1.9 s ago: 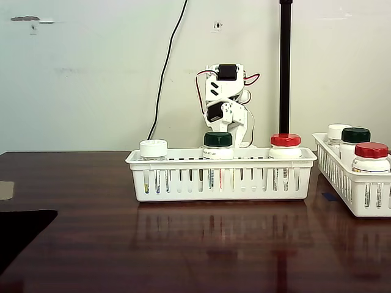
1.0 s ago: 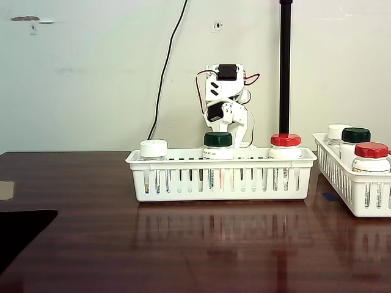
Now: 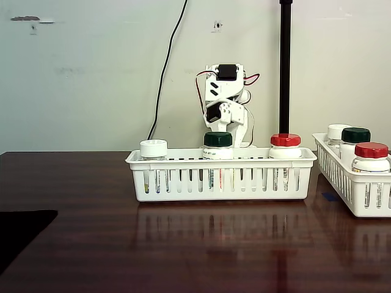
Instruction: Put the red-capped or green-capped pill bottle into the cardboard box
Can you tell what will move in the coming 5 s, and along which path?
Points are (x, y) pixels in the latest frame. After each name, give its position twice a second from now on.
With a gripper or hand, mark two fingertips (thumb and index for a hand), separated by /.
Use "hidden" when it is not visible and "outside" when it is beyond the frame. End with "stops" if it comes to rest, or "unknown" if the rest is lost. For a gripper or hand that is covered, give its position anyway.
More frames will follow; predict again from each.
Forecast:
cardboard box labelled JOHN: (5, 190) (151, 187) (200, 194) (224, 203) (233, 206) stops
red-capped white pill bottle: (370, 176) (370, 176) (370, 176) (370, 176) (370, 176) (370, 176) (370, 176) (370, 176) (370, 176) (375, 154) (255, 157)
green-capped white pill bottle: (218, 162) (218, 162) (218, 162) (218, 162) (218, 162) (218, 162) (218, 162) (218, 162) (220, 162) (222, 162) (227, 162)
white robot gripper: (222, 155)/(229, 154) (203, 150)/(211, 150) (198, 144)/(206, 144) (195, 138)/(203, 138) (192, 106)/(220, 105) (207, 116)/(244, 113) (201, 136)/(238, 130) (197, 136)/(234, 131) (200, 143)/(237, 141) (202, 152)/(239, 148) (211, 157)/(244, 154)
human hand: outside (148, 154)/(129, 173) outside outside outside outside outside outside (330, 111)/(347, 100) (368, 125)/(380, 111) (252, 142)/(275, 129)

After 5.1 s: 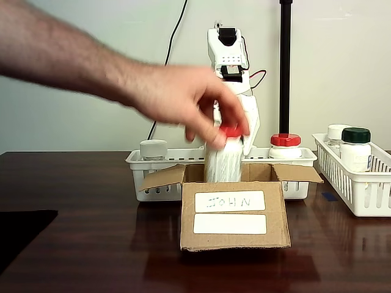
cardboard box labelled JOHN: (233, 206) (233, 206) (233, 206) (233, 206) (233, 206) (233, 206) (233, 207) (231, 208) (233, 208) (161, 194) (49, 187)
red-capped white pill bottle: (225, 159) (211, 184) (211, 184) (211, 184) (211, 184) (211, 184) (211, 185) (214, 186) (215, 186) (160, 173) hidden
green-capped white pill bottle: (228, 162) (229, 161) (235, 136) (241, 112) (247, 123) (250, 137) (253, 158) (259, 183) (260, 183) (203, 171) hidden
white robot gripper: (213, 157)/(246, 155) (212, 155)/(242, 151) (218, 130)/(251, 127) (224, 106)/(260, 103) (230, 117)/(268, 116) (233, 128)/(271, 127) (235, 144)/(274, 143) (241, 138)/(277, 138) (244, 105)/(259, 105) (242, 104)/(249, 103) (240, 117)/(248, 117)
human hand: (221, 146)/(247, 133) (197, 162)/(235, 141) outside outside outside outside outside outside (175, 158)/(166, 195) (107, 151)/(101, 182) outside

